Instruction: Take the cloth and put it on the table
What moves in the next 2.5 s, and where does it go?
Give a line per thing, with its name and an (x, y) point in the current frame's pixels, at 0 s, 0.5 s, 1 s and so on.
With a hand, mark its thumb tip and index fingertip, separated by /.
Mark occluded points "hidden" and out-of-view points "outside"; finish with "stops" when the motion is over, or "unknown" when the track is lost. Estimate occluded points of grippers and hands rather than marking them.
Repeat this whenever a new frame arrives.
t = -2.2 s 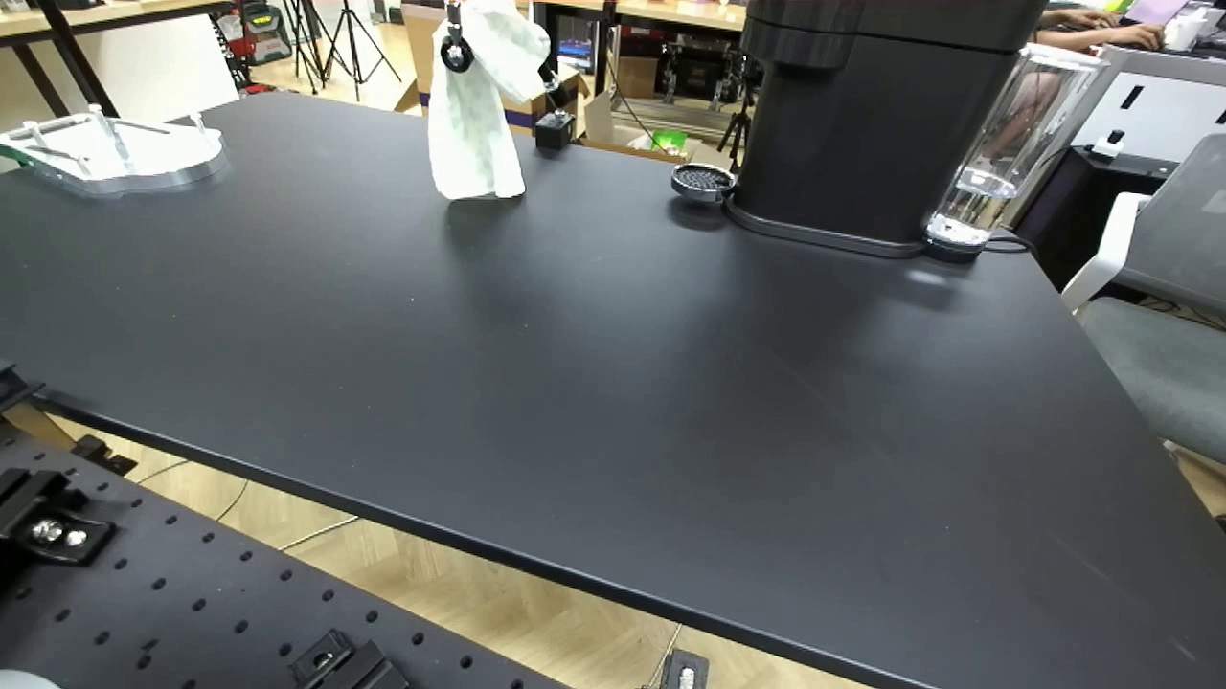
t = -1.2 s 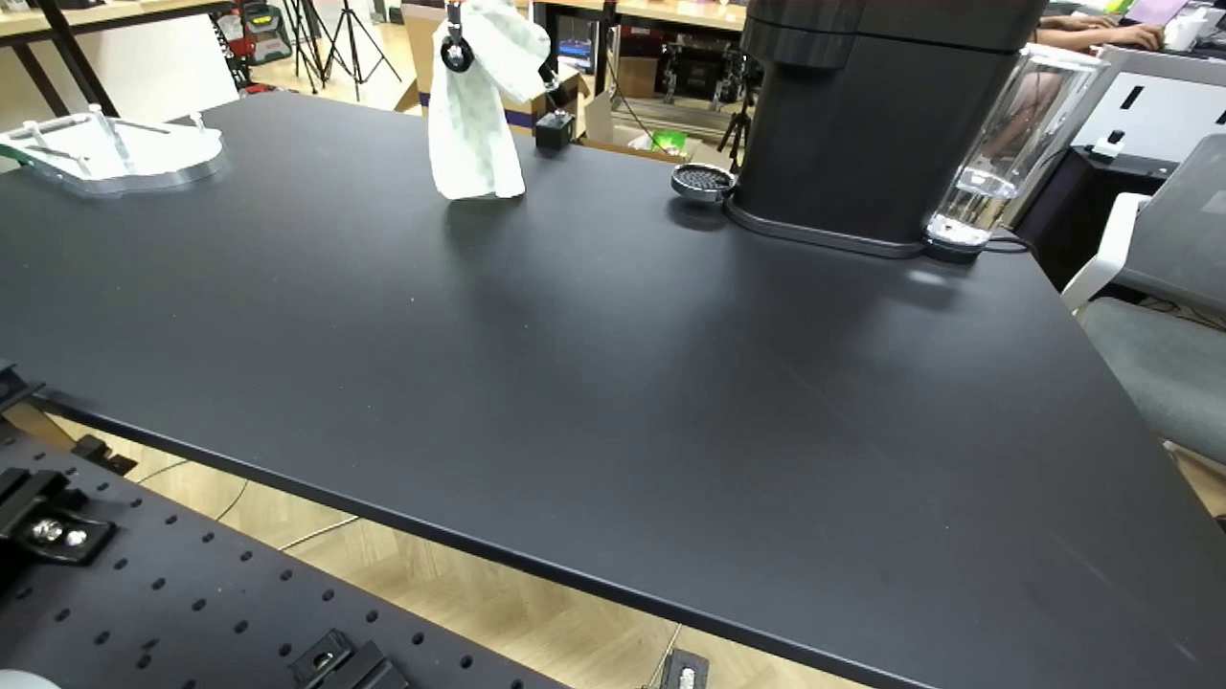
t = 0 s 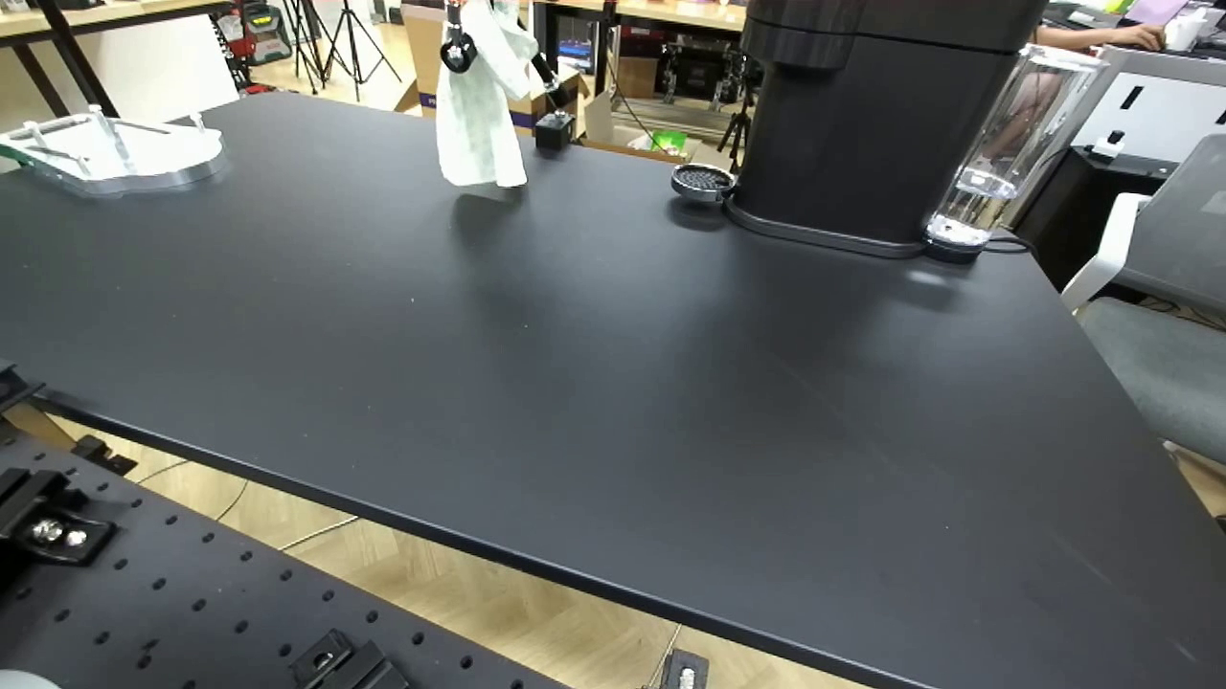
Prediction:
white and pale green cloth: (483, 88) (472, 67) (465, 49) (478, 55) (500, 97) (529, 171)
human hand: (1147, 46)/(1161, 44) (1135, 40)/(1149, 37) (1124, 34)/(1138, 31) stops

